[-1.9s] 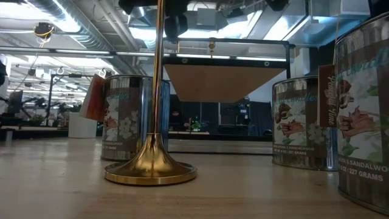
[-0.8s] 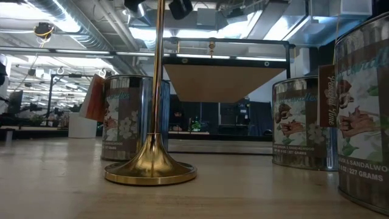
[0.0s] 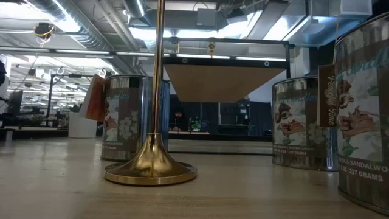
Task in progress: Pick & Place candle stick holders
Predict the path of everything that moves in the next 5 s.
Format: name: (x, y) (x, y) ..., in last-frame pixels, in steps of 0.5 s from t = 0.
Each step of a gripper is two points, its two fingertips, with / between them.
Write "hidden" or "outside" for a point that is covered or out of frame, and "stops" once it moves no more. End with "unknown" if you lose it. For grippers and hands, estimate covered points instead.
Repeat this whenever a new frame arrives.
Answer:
robot's right gripper: outside outside outside outside outside (287, 8)/(343, 27) (276, 33)/(344, 50) (281, 59)/(351, 67) (283, 61)/(351, 68) (284, 73)/(354, 81) (276, 63)/(339, 80)

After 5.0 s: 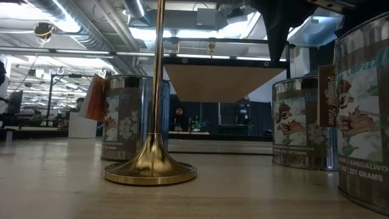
silver candle tin with floral label: (310, 123) (310, 123) (310, 123) (310, 123) (310, 123) (310, 123) (310, 123) (310, 123) (310, 123) (314, 124) (321, 124)
robot's right gripper: (276, 63)/(339, 80) (260, 40)/(319, 62) (255, 44)/(316, 64) (254, 41)/(314, 63) (259, 59)/(320, 76) (258, 64)/(320, 80) (261, 75)/(325, 89) (284, 65)/(347, 73) (271, 66)/(332, 76) (268, 79)/(329, 86) (281, 88)/(343, 92)

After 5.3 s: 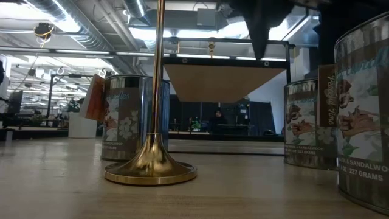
robot's right gripper: (261, 61)/(324, 74) (200, 34)/(261, 65) (191, 35)/(244, 66) (192, 32)/(244, 66) (213, 31)/(268, 66) outside/(291, 18) outside outside outside outside outside

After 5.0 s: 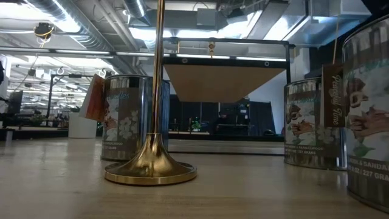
silver candle tin with floral label: (377, 115) (377, 115) (377, 115) (363, 113) (341, 110) (342, 112) (346, 116) (345, 116) (356, 118) (365, 119) (372, 119)
robot's right gripper: outside (383, 10)/outside outside (341, 52)/outside (314, 23)/outside (272, 13)/outside (327, 60)/outside (300, 76)/outside (315, 87)/outside outside (363, 86)/outside

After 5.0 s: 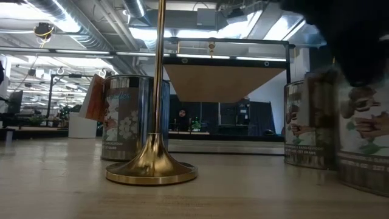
silver candle tin with floral label: (372, 119) (363, 119) (365, 119) (368, 119) (369, 120) (368, 121) (368, 123) hidden hidden hidden (237, 2)
robot's right gripper: (363, 86)/outside (329, 92)/outside (339, 109)/outside (358, 147)/outside (351, 153)/outside (348, 152)/outside (373, 164)/outside outside outside outside outside

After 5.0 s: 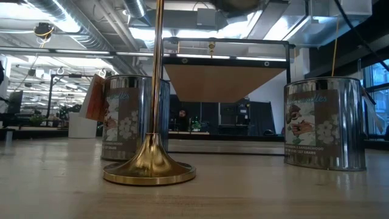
silver candle tin with floral label: (237, 2) (216, 14) (218, 28) (220, 42) (224, 51) (225, 52) (224, 54) (223, 56) (221, 59) (219, 63) (219, 64)
robot's left gripper: outside outside outside (166, 8)/(167, 1) (171, 5)/outside (171, 4)/outside (171, 3)/outside (171, 3)/outside stops
robot's right gripper: outside (203, 10)/(233, 30) (204, 33)/(228, 48) (210, 48)/(231, 60) (217, 60)/(235, 69) (220, 65)/(238, 73) (220, 66)/(239, 74) (220, 65)/(238, 74) (221, 68)/(234, 74) (215, 67)/(228, 74) (219, 67)/(233, 73)

